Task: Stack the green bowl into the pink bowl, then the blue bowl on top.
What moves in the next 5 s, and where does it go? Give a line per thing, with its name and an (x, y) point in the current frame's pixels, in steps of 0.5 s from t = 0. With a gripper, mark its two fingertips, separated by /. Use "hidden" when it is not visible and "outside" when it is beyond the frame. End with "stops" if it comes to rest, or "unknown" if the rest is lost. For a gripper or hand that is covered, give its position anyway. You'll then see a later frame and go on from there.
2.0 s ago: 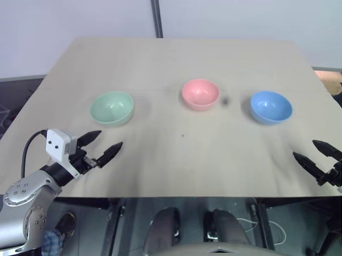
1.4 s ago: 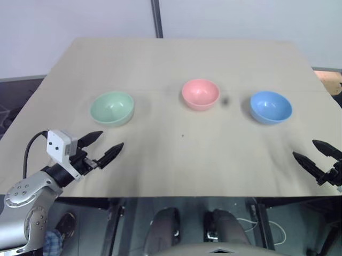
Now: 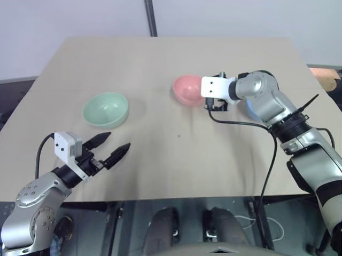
pink bowl: (191, 90) (184, 91) (185, 101) (185, 113) (183, 124) (181, 129) (182, 129) (183, 129) (184, 128) (185, 127) (187, 128)
green bowl: (106, 110) (102, 112) (102, 111) (102, 111) (104, 110) (103, 110) (104, 110) (107, 109) (108, 108) (107, 108) (113, 103)
left gripper: (111, 132)/(130, 143) (112, 129)/(131, 140) (115, 130)/(133, 141) (118, 132)/(135, 143) (120, 133)/(137, 144) (122, 132)/(140, 143) (123, 133)/(141, 144) (116, 127)/(136, 137) (100, 117)/(122, 128) (104, 118)/(121, 135) (115, 112)/(124, 120)
right gripper: (204, 84)/(204, 104) (191, 85)/(190, 106) (190, 100)/(189, 114) (190, 117)/(189, 128) (189, 132)/(188, 139) (189, 129)/(190, 151) (204, 118)/(199, 143) (244, 131)/(234, 149) (271, 125)/(261, 142) (266, 128)/(255, 146) (263, 127)/(250, 145)

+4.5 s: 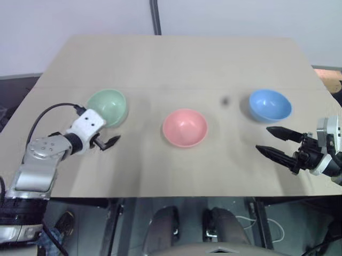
green bowl: (107, 108) (113, 103) (142, 92) (192, 113) (186, 122) (183, 123) stops
blue bowl: (270, 106) (272, 107) (273, 107) (269, 106) (270, 106) (269, 106) (267, 105) (269, 105) (242, 107) (198, 107) (187, 111)
left gripper: (104, 118)/(121, 135) (115, 112)/(124, 120) (142, 105)/(149, 112) (181, 123)/(184, 134) (186, 113)/(179, 136) (146, 120)/(148, 140) (127, 121)/(135, 139) (127, 115)/(136, 134) (129, 114)/(138, 133) (131, 115)/(140, 134) (127, 117)/(138, 134)
right gripper: (266, 128)/(255, 146) (263, 127)/(250, 145) (262, 127)/(250, 144) (263, 125)/(250, 143) (263, 126)/(251, 144) (272, 128)/(257, 142) (270, 113)/(258, 133) (265, 111)/(257, 126) (239, 114)/(234, 123) (199, 114)/(197, 123) (214, 118)/(210, 130)

